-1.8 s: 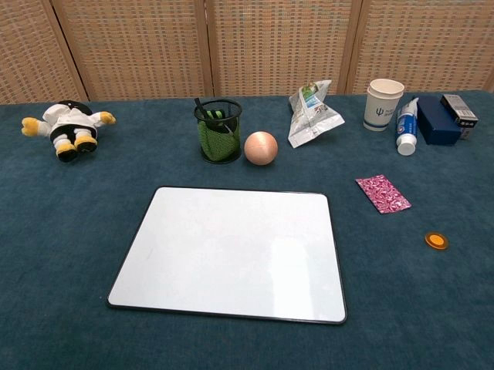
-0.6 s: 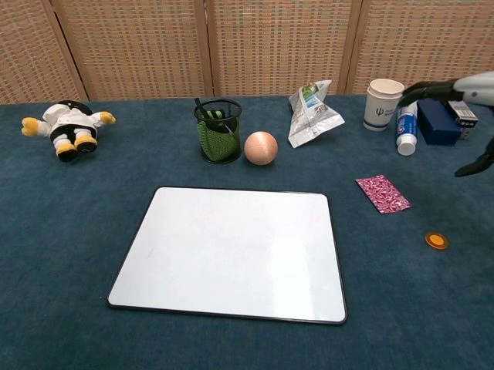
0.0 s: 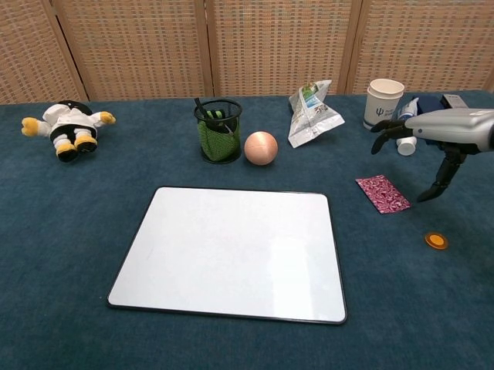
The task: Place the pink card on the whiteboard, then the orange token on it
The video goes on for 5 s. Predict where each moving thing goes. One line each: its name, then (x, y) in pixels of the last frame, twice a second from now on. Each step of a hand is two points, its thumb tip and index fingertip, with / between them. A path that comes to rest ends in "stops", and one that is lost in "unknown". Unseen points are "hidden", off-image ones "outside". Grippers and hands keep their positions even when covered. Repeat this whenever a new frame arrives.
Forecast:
pink patterned card: (383, 193) (383, 193) (383, 193) (383, 193) (381, 196) (372, 186) (337, 175) (293, 194) (264, 217) (259, 220) (259, 220)
robot hand: (418, 200)/(373, 152) (409, 210)/(364, 165) (402, 213)/(360, 170) (401, 214)/(361, 173) (399, 213)/(363, 176) (392, 199)/(359, 166) (362, 188)/(324, 153) (317, 208)/(280, 171) (299, 221)/(253, 167) (356, 214)/(309, 165) (425, 235)/(392, 202)

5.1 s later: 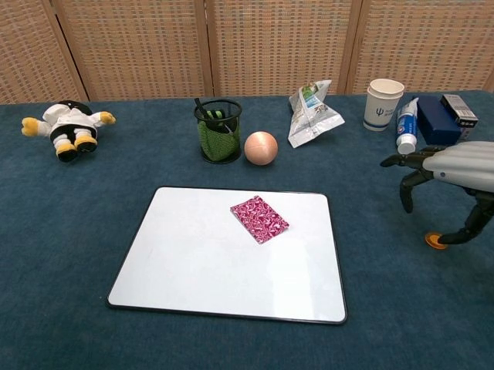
round orange token: (436, 240) (436, 240) (436, 240) (436, 240) (433, 237) (400, 205) (345, 176) (285, 189) (271, 203) (268, 214) (269, 221)
robot hand: (439, 240)/(408, 211) (439, 249)/(411, 221) (441, 251)/(418, 229) (441, 252)/(421, 233) (437, 247)/(421, 233) (404, 215)/(387, 201) (348, 185)/(334, 173) (288, 200)/(274, 186) (273, 213)/(261, 200) (270, 224)/(256, 211) (276, 226)/(247, 197)

